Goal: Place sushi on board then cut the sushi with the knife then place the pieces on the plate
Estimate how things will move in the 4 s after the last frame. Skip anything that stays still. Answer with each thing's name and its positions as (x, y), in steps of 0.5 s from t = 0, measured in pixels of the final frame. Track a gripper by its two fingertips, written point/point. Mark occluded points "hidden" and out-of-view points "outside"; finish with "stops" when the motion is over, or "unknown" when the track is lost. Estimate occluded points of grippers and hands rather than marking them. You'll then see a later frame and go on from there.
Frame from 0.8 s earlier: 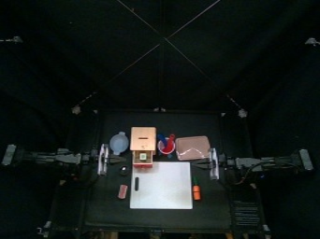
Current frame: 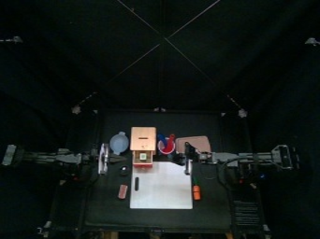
sushi roll with green centre: (143, 157) (143, 157) (143, 157) (143, 157) (143, 157) (143, 157) (145, 157) (151, 156) (157, 156)
left gripper: (127, 158)/(127, 160) (127, 156)/(127, 157) (126, 156)/(126, 157) (126, 156)/(126, 157) (126, 156)/(126, 157) (126, 155)/(126, 156) (126, 154)/(126, 155) stops
right gripper: (168, 158)/(168, 160) (155, 155)/(154, 160) (149, 154)/(148, 160) (144, 154)/(144, 161) (142, 154)/(141, 161) (142, 154)/(142, 161) (144, 154)/(144, 160) (150, 154)/(150, 160) (156, 153)/(156, 160)

